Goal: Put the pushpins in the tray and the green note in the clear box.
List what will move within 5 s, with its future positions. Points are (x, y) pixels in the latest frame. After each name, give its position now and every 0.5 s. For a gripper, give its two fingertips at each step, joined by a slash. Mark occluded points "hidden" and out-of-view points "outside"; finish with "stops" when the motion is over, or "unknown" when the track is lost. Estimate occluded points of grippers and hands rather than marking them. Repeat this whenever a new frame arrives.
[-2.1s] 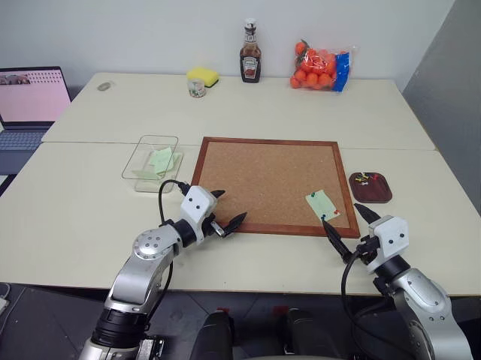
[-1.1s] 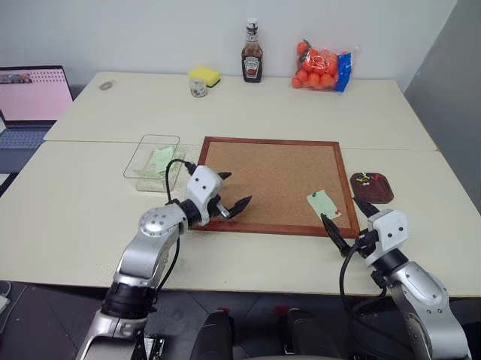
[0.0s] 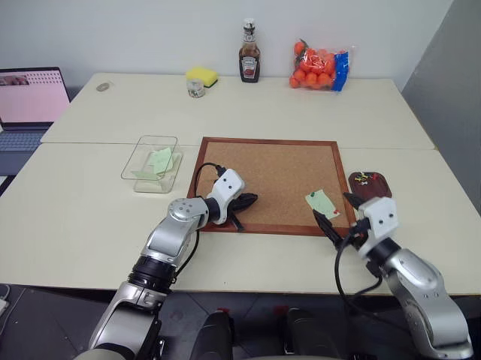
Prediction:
teal pushpin: (313, 194) (313, 194) (313, 194) (313, 194) (313, 192) (316, 182) (323, 175) hidden hidden (374, 187) (374, 187)
right gripper: (313, 209)/(343, 193) (304, 198)/(332, 186) (301, 194)/(324, 186) (309, 196)/(319, 192) (312, 192)/(315, 191) (314, 182)/(317, 180) (332, 177)/(335, 175) (370, 182)/(376, 180) (362, 185)/(380, 178) (347, 193)/(371, 184) (325, 213)/(350, 201)

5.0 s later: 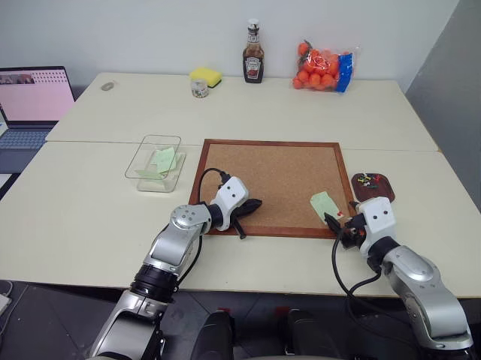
red pushpin: (340, 214) (340, 214) (340, 214) (340, 214) (340, 215) (341, 216) hidden hidden hidden (377, 195) (377, 195)
right gripper: (325, 213)/(350, 201) (328, 213)/(355, 205) (334, 213)/(358, 208) (336, 214)/(350, 210) (338, 215)/(342, 213) (344, 207)/(348, 205) (358, 192)/(361, 190) (373, 190)/(376, 188) (363, 189)/(382, 182) (342, 197)/(366, 188) (321, 216)/(339, 206)

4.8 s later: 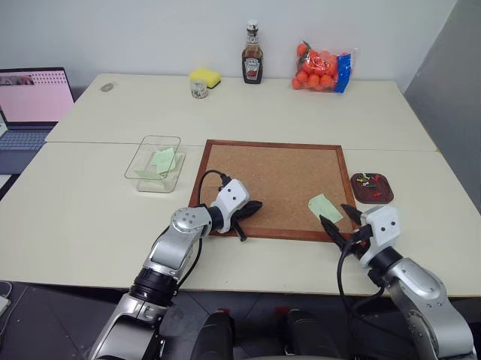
green note: (326, 211) (326, 211) (326, 211) (326, 211) (326, 211) (326, 211) (335, 198) (337, 182) (331, 171) (321, 168) (316, 169)
blue pushpin: hidden hidden hidden (328, 222) (328, 222) (328, 222) (337, 206) (338, 193) (333, 182) (324, 180) (318, 179)
left gripper: (262, 202)/(262, 204) (262, 202)/(263, 204) (262, 202)/(263, 204) (262, 202)/(263, 204) (262, 202)/(263, 204) (262, 202)/(263, 204) (262, 202)/(263, 204) (263, 201)/(265, 206) (282, 173)/(283, 176) (302, 164)/(304, 166) (304, 157)/(306, 160)
right gripper: (319, 215)/(341, 204) (322, 217)/(335, 210) (325, 219)/(329, 216) (328, 215)/(335, 211) (327, 217)/(335, 213) (326, 221)/(330, 218) (336, 206)/(339, 204) (336, 193)/(340, 191) (331, 182)/(335, 179) (321, 180)/(325, 177) (316, 179)/(319, 177)

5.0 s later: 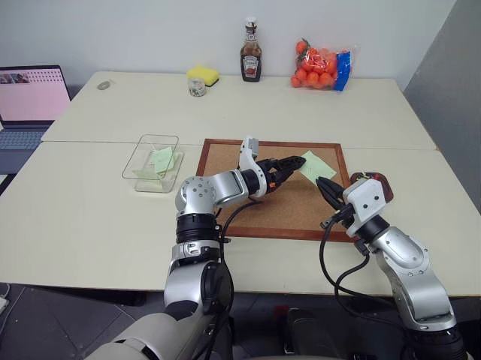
green note: (316, 169) (315, 172) (307, 175) (297, 175) (288, 168) (285, 166) (282, 162) (205, 125) (162, 130) (136, 146) (146, 158)
blue pushpin: (318, 179) (317, 179) (319, 173) (364, 168) hidden hidden hidden hidden hidden hidden hidden
left gripper: (304, 157)/(306, 160) (302, 163)/(304, 165) (298, 164)/(299, 166) (287, 164)/(289, 166) (280, 156)/(282, 158) (278, 154)/(279, 156) (275, 151)/(276, 153) (197, 116)/(199, 118) (155, 123)/(157, 124) (129, 138)/(136, 139) (123, 145)/(153, 145)
right gripper: (316, 179)/(319, 177) (315, 179)/(319, 177) (316, 173)/(320, 169) (362, 168)/(366, 166) (371, 188)/(374, 187) (364, 190)/(380, 185) (358, 187)/(383, 180) (297, 173)/(319, 155) (261, 176)/(277, 152) (239, 182)/(250, 155) (240, 184)/(250, 157)

